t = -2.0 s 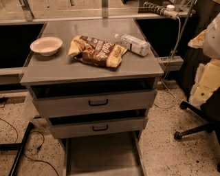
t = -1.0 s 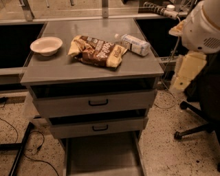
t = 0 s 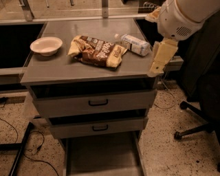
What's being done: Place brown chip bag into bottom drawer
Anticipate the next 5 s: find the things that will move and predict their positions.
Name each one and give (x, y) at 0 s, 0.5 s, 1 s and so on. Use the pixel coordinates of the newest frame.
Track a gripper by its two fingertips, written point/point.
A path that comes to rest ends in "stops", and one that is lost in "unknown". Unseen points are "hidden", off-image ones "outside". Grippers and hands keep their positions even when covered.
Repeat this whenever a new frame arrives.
robot gripper: (151, 75)/(146, 18) (139, 75)/(135, 20) (127, 72)/(124, 22) (121, 72)/(119, 26) (115, 72)/(114, 29) (108, 71)/(108, 31) (100, 67)/(100, 32) (95, 62)/(99, 32) (93, 64)/(100, 36) (92, 66)/(100, 39) (92, 65)/(98, 41)

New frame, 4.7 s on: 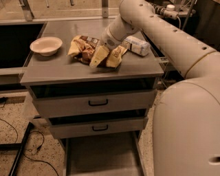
brown chip bag: (97, 52) (97, 52) (97, 51) (96, 50) (96, 49) (97, 50) (98, 51) (105, 56) (112, 63) (115, 88) (114, 103)
robot gripper: (92, 66)/(100, 39) (92, 64)/(98, 42) (92, 61)/(97, 45) (93, 57)/(96, 47) (94, 54)/(95, 50) (96, 54)/(97, 51) (98, 54)/(99, 51) (104, 57)/(105, 53) (113, 65)/(114, 61) (115, 88)/(117, 83) (115, 105)/(117, 98)

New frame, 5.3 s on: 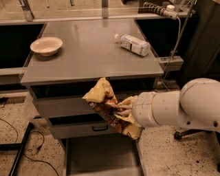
brown chip bag: (113, 110) (106, 122) (100, 138) (101, 142) (101, 141) (108, 137) (116, 136) (118, 139) (115, 145) (114, 150) (114, 153)
robot gripper: (114, 113)/(116, 106) (109, 126)/(110, 120) (102, 142)/(103, 136) (102, 146)/(103, 140) (102, 145)/(103, 139) (111, 142)/(111, 136) (119, 140)/(120, 135) (121, 143)/(122, 138) (118, 150)/(119, 145) (117, 155)/(118, 150) (117, 158)/(118, 153)

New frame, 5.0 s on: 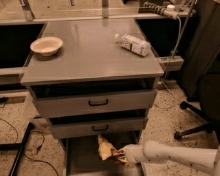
brown chip bag: (114, 153) (114, 154) (114, 154) (113, 153) (112, 153) (112, 156) (112, 161) (112, 161) stops
robot gripper: (117, 158)/(118, 153) (117, 158)/(118, 153) (116, 158)/(117, 153) (116, 158)/(116, 153) (115, 157)/(116, 153) (116, 159)/(116, 155) (117, 162)/(116, 158) (117, 163)/(116, 158) (120, 165)/(115, 156) (124, 169)/(114, 153) (128, 172)/(112, 151)

